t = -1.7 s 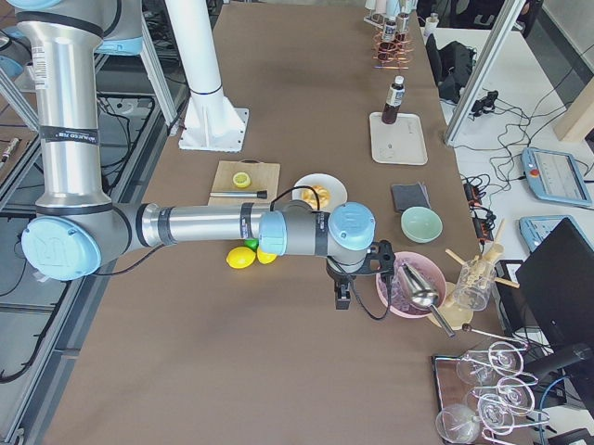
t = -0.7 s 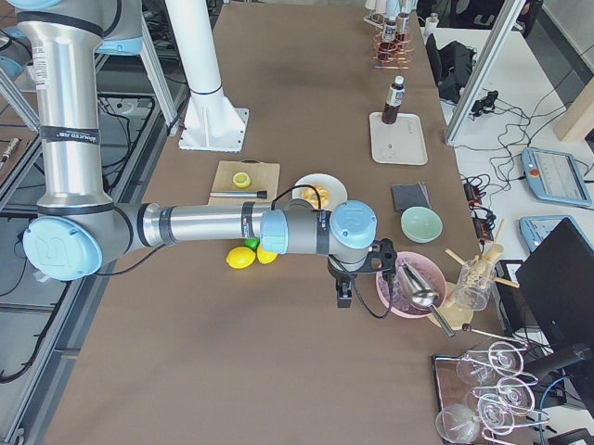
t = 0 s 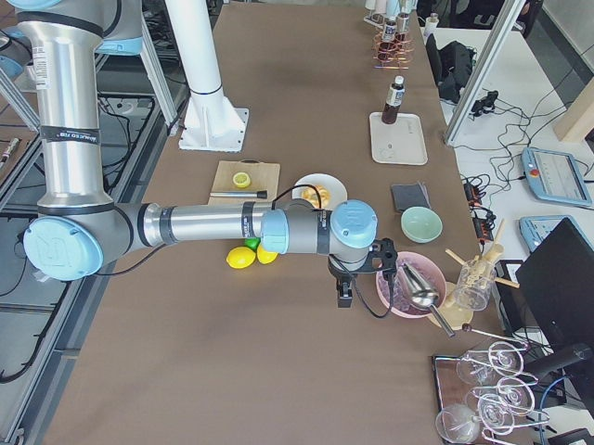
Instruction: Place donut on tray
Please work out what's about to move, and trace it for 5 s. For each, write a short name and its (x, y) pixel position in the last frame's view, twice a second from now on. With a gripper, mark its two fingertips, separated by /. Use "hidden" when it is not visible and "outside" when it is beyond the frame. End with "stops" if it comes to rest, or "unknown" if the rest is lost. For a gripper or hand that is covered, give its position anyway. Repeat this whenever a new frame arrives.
robot gripper: (336, 278)/(353, 268) (336, 278)/(353, 268) (336, 278)/(353, 268) (336, 278)/(353, 267) (337, 277)/(353, 267) (338, 277)/(355, 267) (341, 262)/(357, 252) (346, 226)/(361, 217) (345, 212)/(360, 203) (332, 210)/(346, 201) (320, 211)/(331, 203)

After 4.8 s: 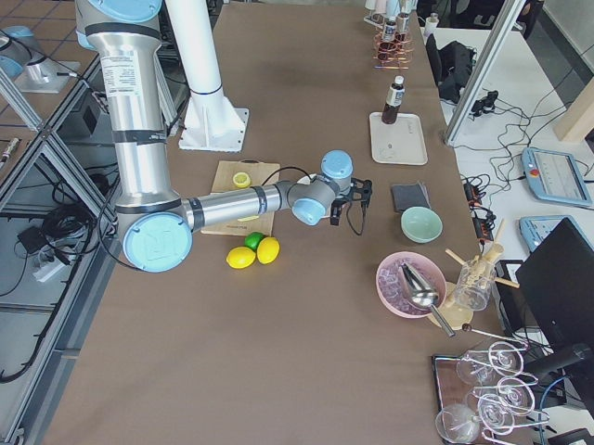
white plate: (319, 196) (319, 196) (319, 196) (320, 195) (321, 190) (335, 182) (353, 166) (371, 153) (386, 142) (401, 131) (408, 129)
robot gripper: (323, 210)/(336, 201) (316, 212)/(325, 205) (309, 214)/(315, 208) (309, 213)/(313, 209) (309, 208)/(312, 205) (321, 198)/(324, 195) (337, 181)/(340, 178) (353, 165)/(355, 162) (366, 152)/(369, 149) (379, 138)/(382, 136) (385, 136)/(388, 134)

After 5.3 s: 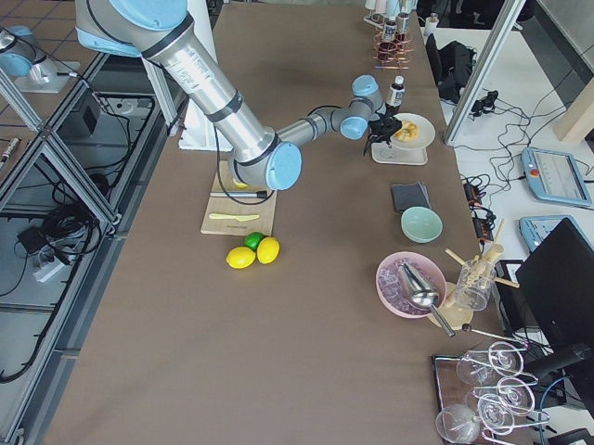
white plate: (409, 131) (407, 135) (404, 139) stops
golden donut: (406, 132) (403, 135) (400, 139) stops
robot gripper: (387, 138)/(390, 135) (384, 143)/(388, 139) (381, 147)/(386, 142) (378, 151)/(384, 145) (374, 149)/(383, 141) (368, 151)/(379, 143) (362, 155)/(374, 148) (356, 159)/(368, 152) (350, 196)/(364, 189) (344, 241)/(359, 232) (337, 285)/(354, 276)

